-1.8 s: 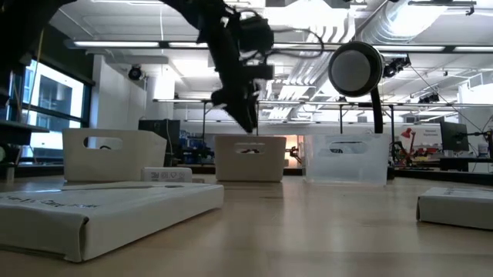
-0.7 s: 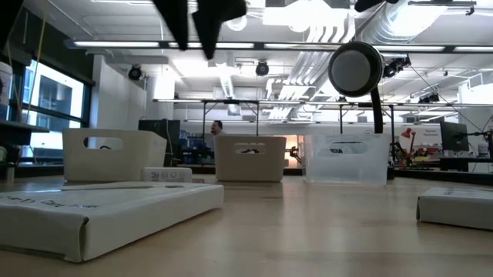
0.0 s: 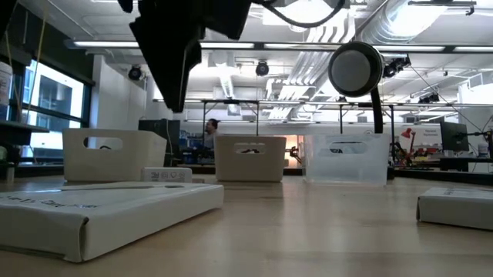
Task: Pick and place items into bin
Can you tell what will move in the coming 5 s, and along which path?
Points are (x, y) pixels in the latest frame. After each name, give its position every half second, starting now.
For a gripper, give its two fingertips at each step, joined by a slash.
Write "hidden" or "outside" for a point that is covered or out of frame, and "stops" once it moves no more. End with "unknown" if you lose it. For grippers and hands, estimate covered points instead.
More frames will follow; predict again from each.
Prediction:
small white box: (168, 180) (167, 180) (166, 181) (166, 181) (169, 181) (170, 181) (170, 181) (170, 181) (187, 159) (214, 123) (242, 87)
robot's left gripper: (178, 97)/(172, 91) (171, 137)/(166, 133) (175, 158)/(172, 155) (171, 169)/(162, 170) (179, 168)/(174, 168) (181, 167)/(173, 169) (182, 167)/(176, 168) (182, 167)/(176, 168) (188, 162)/(182, 163) (225, 112)/(223, 112) (251, 67)/(251, 70)

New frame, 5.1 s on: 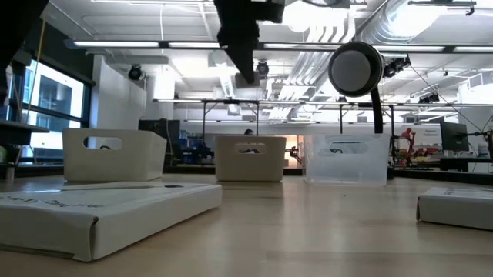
small white box: (247, 80) (255, 91) (257, 119) (256, 136) hidden hidden hidden hidden hidden hidden hidden
robot's left gripper: (251, 69)/(251, 72) (258, 80)/(259, 83) (262, 109)/(260, 112) (260, 127)/(257, 131) (259, 127)/(256, 131) (257, 112)/(251, 111) (263, 45)/(253, 36) outside outside outside outside
robot's right gripper: outside outside outside outside outside outside/(379, 1) (409, 4)/(403, 14) outside outside outside outside/(300, 27)

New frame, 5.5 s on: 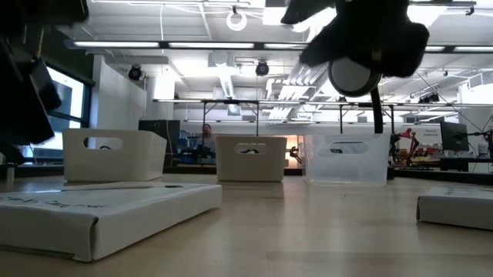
flat white box with handwriting: (97, 214) (97, 214) (97, 214) (97, 214) (95, 214) (93, 213) (96, 217) (102, 222) stops
flat white cardboard box: (461, 208) (461, 208) (461, 208) (461, 208) (461, 208) (461, 208) (461, 208) (467, 208) (485, 207) stops
robot's left gripper: (42, 106)/outside (31, 154)/(12, 100) (13, 161)/outside (35, 166)/(25, 113) (55, 182)/(50, 141) (53, 183)/(37, 159) (38, 193)/(31, 188) (36, 200)/(35, 199) (44, 198)/(43, 198) (41, 206)/(41, 206) (38, 213)/(38, 213)
robot's right gripper: (289, 24)/(300, 61) (239, 87)/(262, 133) (204, 166)/(238, 201) (185, 157)/(216, 191) (189, 163)/(220, 196) (190, 164)/(221, 196) (181, 153)/(212, 188) (193, 157)/(228, 196) (229, 191)/(267, 227) (189, 164)/(222, 199) (181, 153)/(213, 189)

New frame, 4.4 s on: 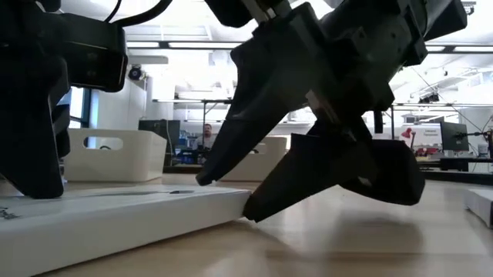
flat white box with handwriting: (101, 222) (103, 222) (105, 222) (105, 223) (108, 223) (110, 226) (112, 218) (114, 209) (116, 209) (122, 208) (128, 207)
robot's left gripper: (41, 206)/(41, 206) (39, 212)/(39, 212) (47, 211)/(47, 211) (50, 216)/(50, 216) (53, 218)/(53, 218) (61, 217)/(61, 217) (100, 188)/(100, 188) (68, 197)/(68, 197) (59, 205)/(59, 205) (56, 206)/(56, 206) (79, 202)/(79, 202)
robot's right gripper: (199, 175)/(233, 208) (168, 141)/(198, 177) (263, 168)/(294, 195) (247, 182)/(278, 208) (215, 200)/(250, 230) (165, 111)/(193, 148) (200, 131)/(228, 162) (217, 144)/(245, 174) (218, 147)/(246, 176) (229, 158)/(258, 186) (220, 155)/(248, 182)

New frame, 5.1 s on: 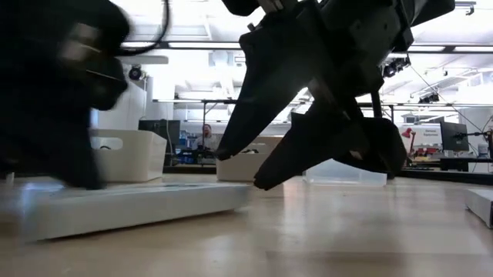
flat white box with handwriting: (129, 207) (222, 194) (235, 195) (243, 195) (238, 196) (206, 196) (173, 197) (193, 198) (210, 199) (211, 199) (215, 199)
robot's left gripper: (99, 197)/(99, 197) (198, 148)/(198, 148) (152, 180)/(152, 180) (168, 180)/(168, 180) (217, 156)/(217, 156) (205, 163)/(205, 163) (167, 127)/(167, 127) (120, 169)/(120, 169) (139, 181)/(139, 181) (152, 179)/(152, 179) (164, 173)/(164, 173)
robot's right gripper: (222, 155)/(250, 184) (266, 193)/(293, 212) (281, 204)/(306, 218) (305, 197)/(327, 205) (305, 194)/(324, 199) (316, 198)/(332, 201) (314, 197)/(330, 201) (290, 187)/(309, 195) (292, 187)/(311, 196) (286, 193)/(308, 203) (286, 199)/(302, 205)

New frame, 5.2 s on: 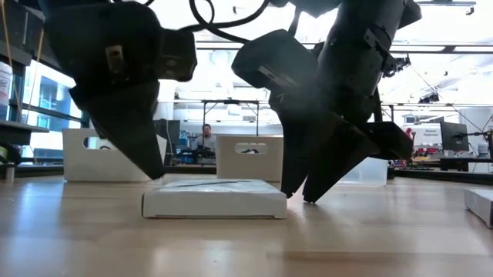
flat white box with handwriting: (214, 199) (214, 199) (203, 199) (205, 199) (206, 199) (171, 204) (164, 202) (163, 196) (168, 196) (173, 197) (174, 197)
robot's left gripper: (159, 160)/(159, 160) (130, 88)/(130, 88) (125, 118)/(125, 118) (163, 150)/(160, 150) (164, 176)/(152, 179) (144, 192)/(132, 195) (140, 193)/(128, 195) (129, 195)/(118, 197) (126, 201)/(120, 200) (117, 202)/(111, 199) (116, 204)/(113, 200)
robot's right gripper: (290, 200)/(306, 207) (289, 201)/(303, 207) (288, 199)/(300, 207) (287, 197)/(297, 206) (275, 200)/(285, 209) (231, 190)/(243, 206) (213, 171)/(227, 190) (203, 154)/(218, 172) (202, 127)/(216, 145) (220, 146)/(235, 165) (276, 133)/(287, 155)

